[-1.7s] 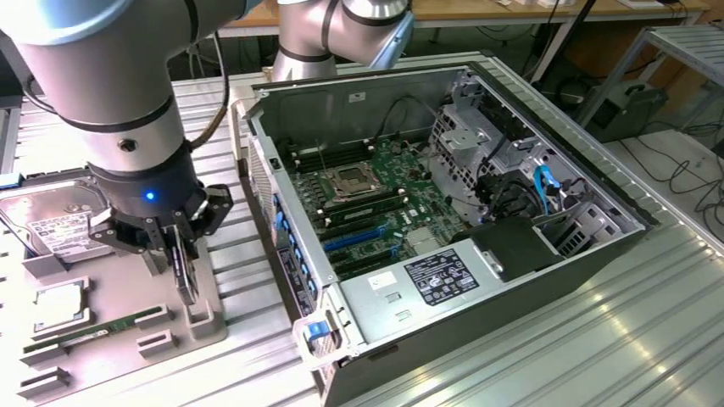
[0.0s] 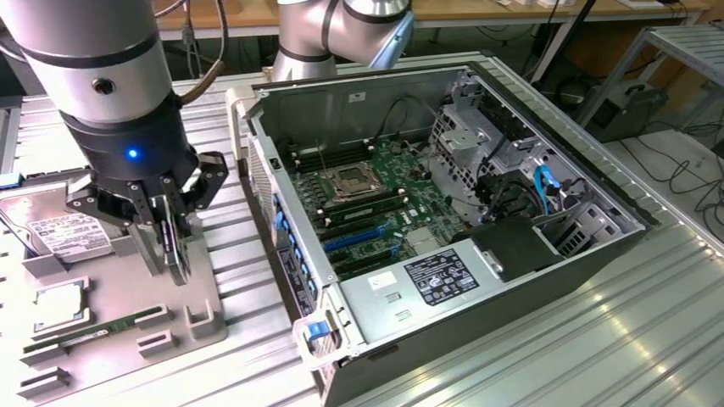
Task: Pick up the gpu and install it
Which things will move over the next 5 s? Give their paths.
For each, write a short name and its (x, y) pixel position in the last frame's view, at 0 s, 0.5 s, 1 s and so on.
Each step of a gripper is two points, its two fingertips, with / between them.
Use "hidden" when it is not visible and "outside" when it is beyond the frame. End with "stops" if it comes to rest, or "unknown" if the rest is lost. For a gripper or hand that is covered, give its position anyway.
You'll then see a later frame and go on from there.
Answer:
graphics card with black fan: (171, 237) (167, 227) (163, 217) (159, 207) (155, 193) (149, 177) (144, 162) (139, 149) (137, 145) (139, 143) (151, 141)
gripper: (183, 230)/(165, 234) (180, 220)/(161, 225) (177, 211)/(157, 215) (173, 200)/(153, 205) (168, 186)/(147, 190) (164, 174)/(142, 179) (160, 162)/(137, 166) (156, 147)/(132, 152) (155, 144)/(131, 148) (159, 143)/(135, 148) (173, 141)/(150, 145)

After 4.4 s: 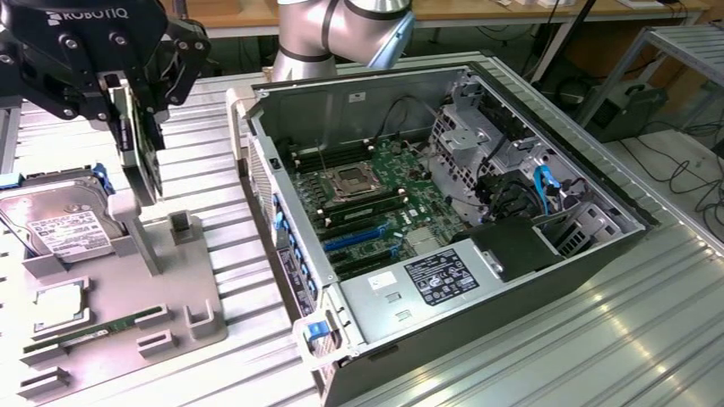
graphics card with black fan: (137, 144) (149, 141) (161, 139) (173, 137) (185, 134) (199, 132) (214, 129) (260, 121) (306, 114) (352, 107) (390, 100)
gripper: (156, 144)/(132, 148) (171, 142)/(147, 146) (183, 140)/(160, 144) (193, 138)/(171, 142) (203, 136)/(181, 140) (215, 134)/(193, 138) (226, 133)/(205, 136) (265, 127)/(245, 130) (322, 118)/(305, 121) (380, 109)/(364, 111) (392, 107)/(377, 110)

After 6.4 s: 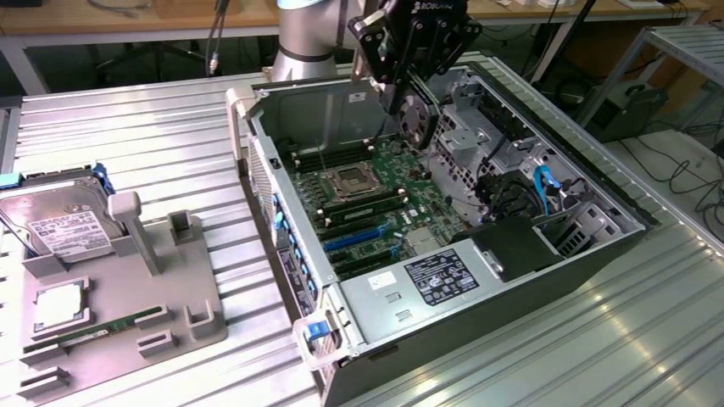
graphics card with black fan: (405, 97) (411, 96) (418, 94) (424, 93) (430, 93) (438, 91) (446, 90) (454, 89) stops
gripper: (407, 105)/(392, 107) (412, 104)/(398, 107) (418, 103)/(404, 106) (423, 103)/(410, 105) (429, 102)/(416, 104) (439, 101)/(425, 103) (445, 100)/(432, 103) (453, 100)/(441, 102) stops

